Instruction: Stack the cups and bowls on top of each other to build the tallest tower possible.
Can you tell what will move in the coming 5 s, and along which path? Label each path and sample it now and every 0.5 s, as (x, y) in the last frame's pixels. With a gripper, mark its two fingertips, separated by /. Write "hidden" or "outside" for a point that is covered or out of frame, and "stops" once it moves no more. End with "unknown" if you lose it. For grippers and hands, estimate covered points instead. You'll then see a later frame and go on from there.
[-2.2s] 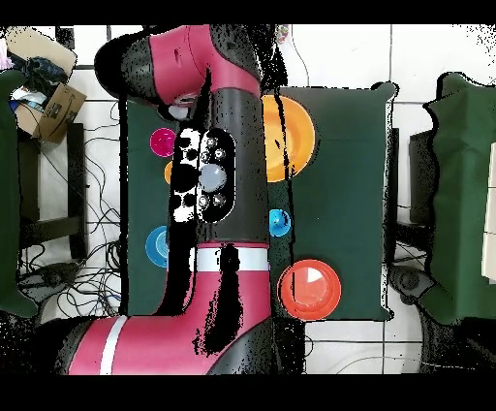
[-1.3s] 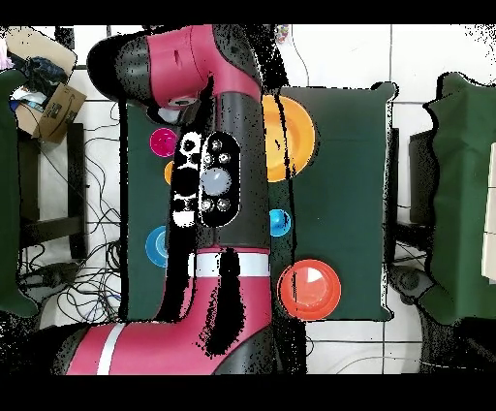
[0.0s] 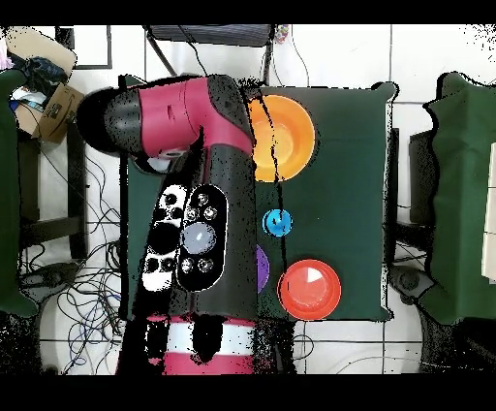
gripper: (207, 151)/(223, 156) (219, 167)/(234, 174) (225, 188)/(241, 195) (220, 210)/(235, 216) (217, 212)/(231, 219) (223, 210)/(237, 218) (217, 211)/(230, 219) (215, 216)/(228, 224) (222, 222)/(234, 230) (219, 224)/(231, 232) (217, 223)/(229, 232)

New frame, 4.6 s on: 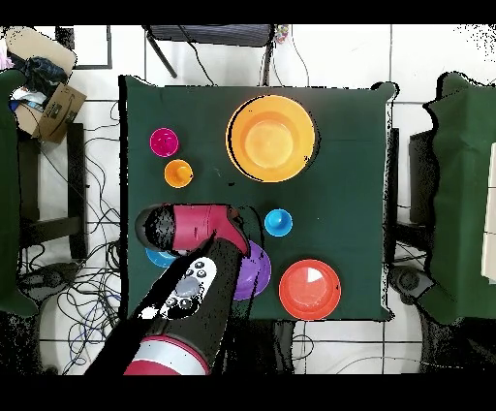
gripper: (218, 224)/(230, 232) (217, 223)/(229, 231) (219, 224)/(231, 232) (220, 227)/(231, 235) (217, 227)/(229, 235) (218, 228)/(229, 236) (219, 232)/(230, 240) (218, 234)/(229, 242) (223, 240)/(223, 240) (225, 240)/(225, 240) (229, 238)/(229, 238)

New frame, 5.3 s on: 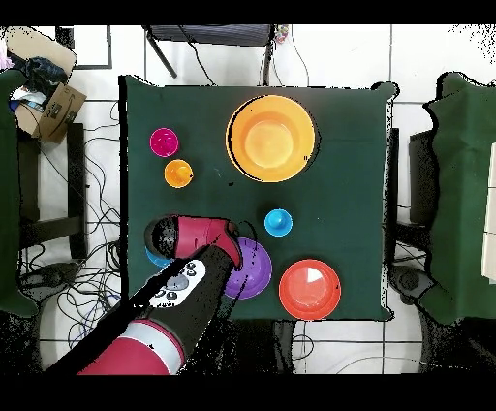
gripper: (231, 239)/(231, 239) (228, 236)/(228, 236) (222, 232)/(233, 241) (220, 244)/(230, 253) (217, 247)/(228, 256) (214, 243)/(225, 251) (212, 242)/(223, 250) (206, 249)/(217, 256) (207, 256)/(217, 263) (209, 258)/(220, 266) (213, 258)/(223, 266)

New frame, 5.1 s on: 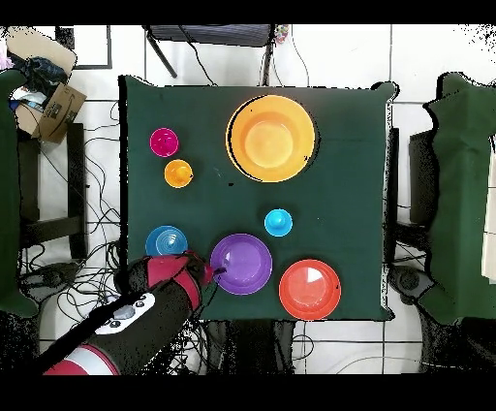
purple bowl: (241, 264) (243, 281) (243, 287) (238, 289) (230, 294) (223, 298) (219, 289) (219, 263) (219, 239) (224, 220) (234, 202)
gripper: (213, 258)/(223, 266) (220, 264)/(220, 264) (225, 266)/(225, 266) (221, 264)/(221, 264) (214, 265)/(214, 265) (205, 272)/(205, 272) (198, 260)/(198, 260) (196, 233)/(196, 233) (195, 208)/(195, 208) (204, 185)/(204, 185) (217, 164)/(217, 164)

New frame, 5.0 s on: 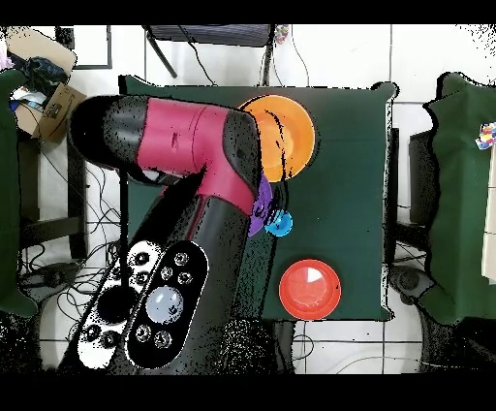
purple bowl: (234, 202) (249, 192) (259, 181) (265, 171) (262, 170) (258, 163) (260, 158) (266, 159) (261, 161) (250, 164) (246, 153)
gripper: (216, 165)/(216, 165) (227, 155)/(227, 155) (239, 145)/(239, 145) (247, 135)/(247, 135) (243, 137)/(243, 137) (237, 128)/(237, 128) (239, 126)/(239, 126) (246, 129)/(246, 129) (245, 129)/(245, 129) (232, 128)/(232, 128) (226, 117)/(226, 117)

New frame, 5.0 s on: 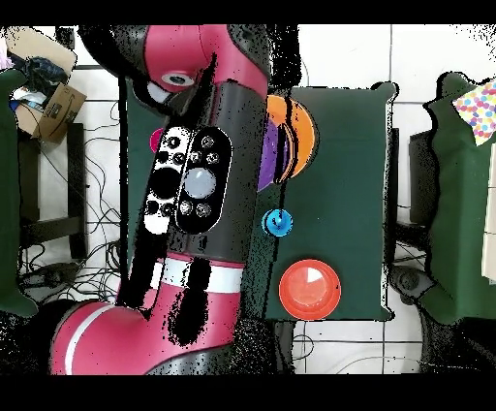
purple bowl: (246, 153) (247, 145) (257, 145) (265, 143) (266, 142) (269, 138) (271, 138) (271, 138) (271, 138) hidden hidden
gripper: (226, 119)/(226, 119) (224, 109)/(224, 109) (230, 108)/(230, 108) (242, 105)/(242, 105) (242, 103)/(242, 103) (244, 95)/(244, 95) (248, 94)/(248, 94) (247, 99)/(247, 99) (248, 101)/(248, 101) (248, 95)/(248, 95) (252, 90)/(252, 90)

